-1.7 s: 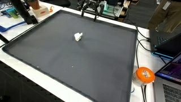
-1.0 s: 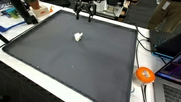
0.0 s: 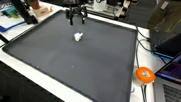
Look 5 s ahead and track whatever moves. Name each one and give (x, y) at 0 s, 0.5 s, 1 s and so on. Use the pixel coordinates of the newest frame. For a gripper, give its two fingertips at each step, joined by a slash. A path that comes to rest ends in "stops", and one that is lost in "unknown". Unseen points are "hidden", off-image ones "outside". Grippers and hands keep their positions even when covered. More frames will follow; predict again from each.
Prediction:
gripper: (73, 25)/(84, 24) (72, 26)/(83, 25) (73, 27)/(84, 27) (75, 27)/(86, 28) (71, 24)/(82, 26) (72, 23)/(85, 25) (73, 25)/(85, 28) (71, 26)/(82, 30) stops

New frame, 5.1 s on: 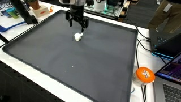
gripper: (71, 26)/(82, 31) (71, 27)/(82, 31) (69, 23)/(81, 27) (75, 26)/(86, 29) (75, 24)/(88, 28) (75, 21)/(91, 26) (76, 24)/(91, 30) (79, 26)/(93, 30) (83, 21)/(96, 22) (79, 17)/(91, 19) (79, 15)/(90, 17)

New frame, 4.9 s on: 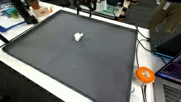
gripper: (79, 15)/(90, 17) (78, 15)/(89, 17) (78, 15)/(90, 17) (76, 14)/(88, 17) (78, 12)/(91, 12) (77, 9)/(90, 10) (78, 10)/(90, 10) (75, 12)/(87, 13) (71, 18)/(82, 20) (72, 25)/(82, 28) (73, 31)/(83, 34)

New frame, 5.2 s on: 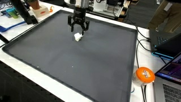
gripper: (73, 32)/(83, 35) (73, 35)/(81, 38) (74, 38)/(77, 39) (75, 37)/(77, 38) (76, 34)/(83, 36) (71, 32)/(81, 35) (71, 35)/(81, 38) (75, 35)/(86, 38) (74, 20)/(86, 21) (78, 10)/(89, 9) (77, 8)/(88, 8)

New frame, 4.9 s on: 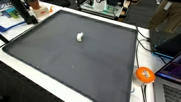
gripper: (79, 7)/(91, 6) (73, 15)/(83, 16) (70, 14)/(81, 16) (58, 7)/(72, 9) (58, 7)/(72, 9) (67, 11)/(80, 12) (68, 17)/(79, 19) (67, 19)/(77, 22) (63, 21)/(74, 26) (69, 26)/(81, 29) (71, 23)/(84, 25)

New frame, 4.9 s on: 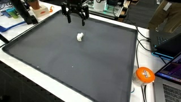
gripper: (70, 23)/(83, 25) (71, 21)/(85, 25) (71, 22)/(86, 27) (74, 24)/(88, 29) (75, 25)/(90, 32) (74, 23)/(87, 29) (80, 23)/(93, 28) (81, 22)/(93, 28) (87, 23)/(98, 28) (92, 18)/(102, 25) (92, 18)/(102, 24)

